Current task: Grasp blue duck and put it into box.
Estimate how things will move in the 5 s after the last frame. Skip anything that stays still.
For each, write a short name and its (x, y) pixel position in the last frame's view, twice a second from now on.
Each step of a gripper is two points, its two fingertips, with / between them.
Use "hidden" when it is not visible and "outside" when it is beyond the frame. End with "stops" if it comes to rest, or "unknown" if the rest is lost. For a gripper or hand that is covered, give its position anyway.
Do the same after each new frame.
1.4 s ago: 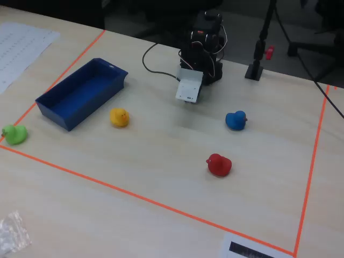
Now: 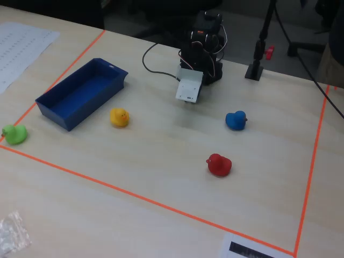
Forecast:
blue rubber duck: (236, 120) (236, 120) (236, 120) (236, 120) (236, 120) (236, 120) (237, 121) (233, 120) (211, 115) (152, 94) (79, 66)
black robot gripper: (190, 102)/(187, 102) (190, 102)/(187, 102) (190, 102)/(187, 102) (207, 91)/(203, 91) (244, 93)/(232, 93) (246, 111)/(230, 113) (243, 121)/(227, 123) (240, 122)/(225, 124) (217, 117)/(203, 117) (158, 99)/(146, 94) (83, 74)/(76, 64)

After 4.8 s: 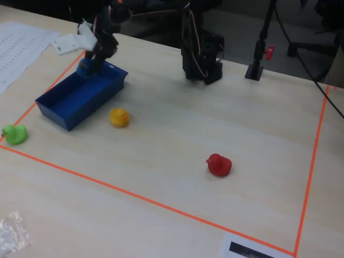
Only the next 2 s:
blue rubber duck: (84, 68) (72, 62) (74, 74) (76, 85) (78, 96)
black robot gripper: (89, 76)/(81, 67) (74, 70)/(70, 60) (112, 77)/(108, 70) (151, 84)/(145, 81) (189, 91)/(183, 91)

